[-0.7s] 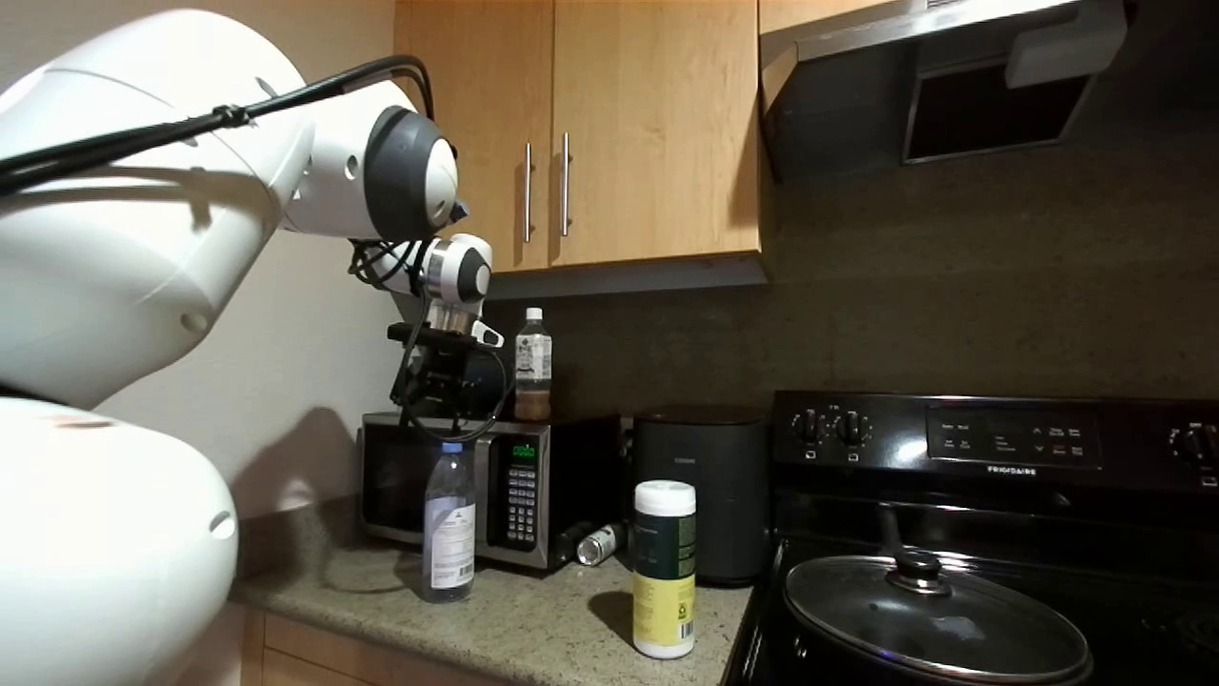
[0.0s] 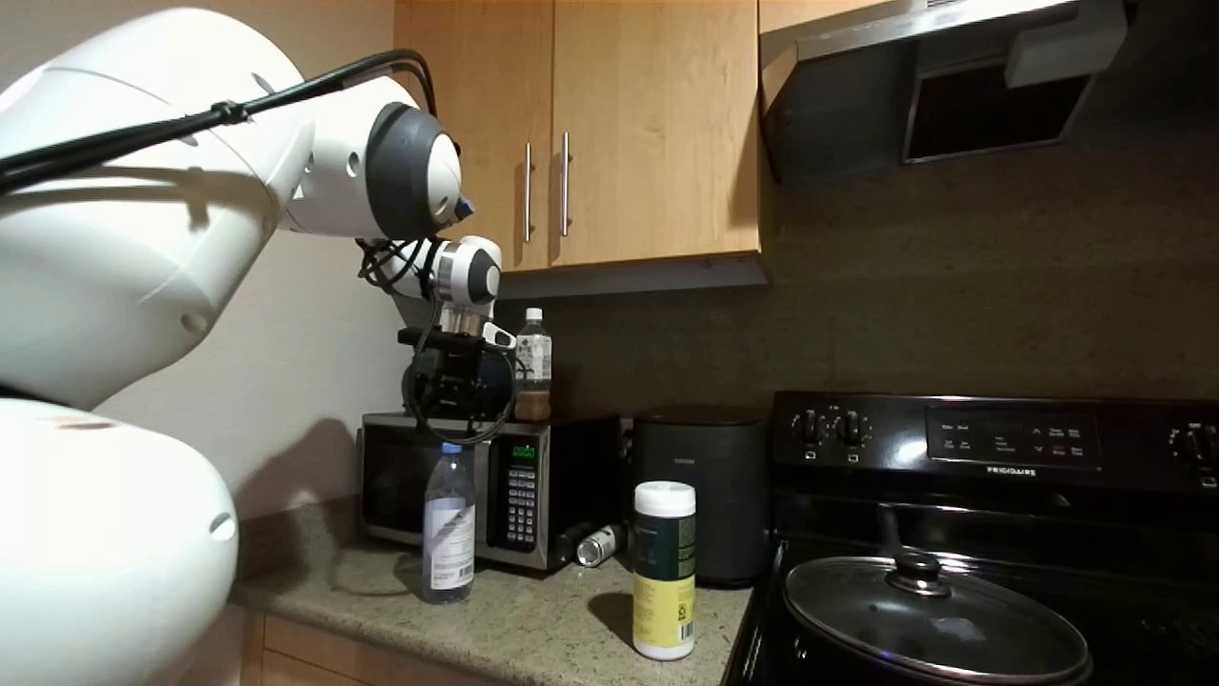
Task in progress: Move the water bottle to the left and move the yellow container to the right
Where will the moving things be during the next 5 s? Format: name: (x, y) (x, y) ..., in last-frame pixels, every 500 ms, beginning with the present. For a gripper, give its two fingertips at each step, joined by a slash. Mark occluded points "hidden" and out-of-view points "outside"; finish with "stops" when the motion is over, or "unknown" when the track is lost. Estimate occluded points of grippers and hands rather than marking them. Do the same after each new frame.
clear water bottle with blue cap: (450, 528) (447, 528) (444, 528) (444, 531) (451, 539) (473, 539) (478, 539) (495, 540) (521, 542) (539, 547) (548, 549)
gripper: (468, 442)/(423, 435) (465, 458)/(422, 449) (456, 466)/(433, 461) (457, 465)/(439, 461) (466, 465)/(448, 462) (485, 464)/(468, 460) (484, 466)/(467, 462) (510, 465)/(495, 461) (530, 465)/(516, 462) (546, 473)/(532, 469) (555, 475)/(541, 472)

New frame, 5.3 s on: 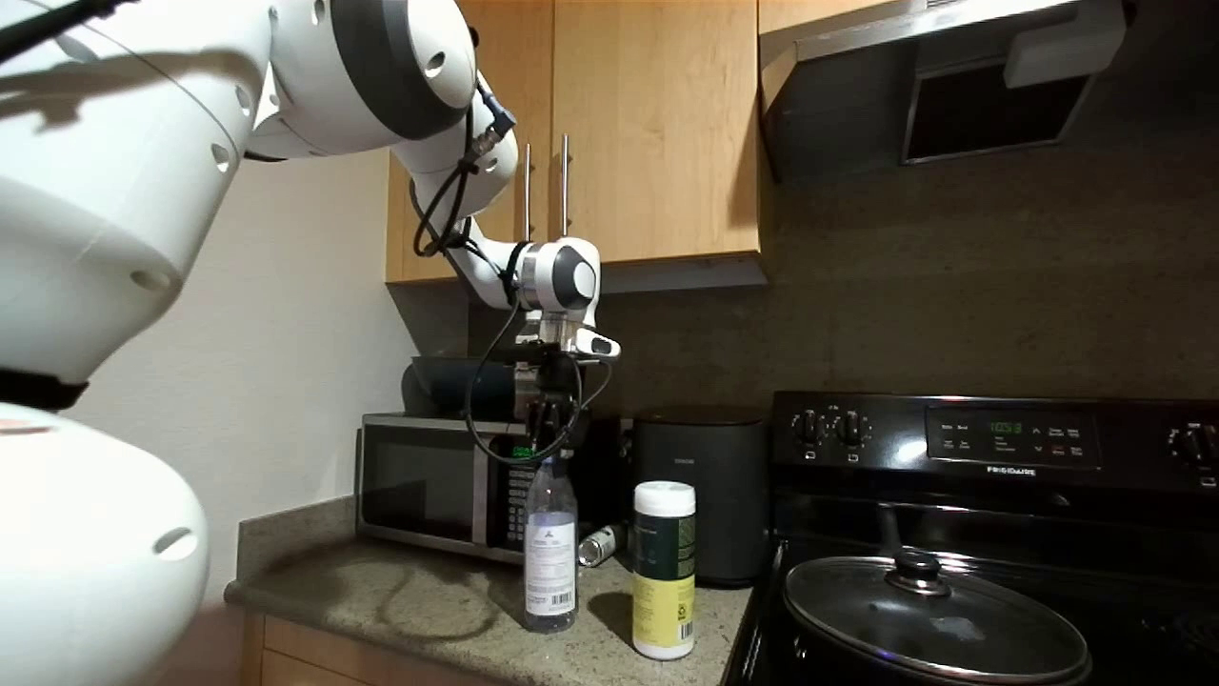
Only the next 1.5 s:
gripper: (560, 474)/(542, 470) (566, 468)/(533, 461) (553, 436)/(519, 429) (550, 413)/(518, 407)

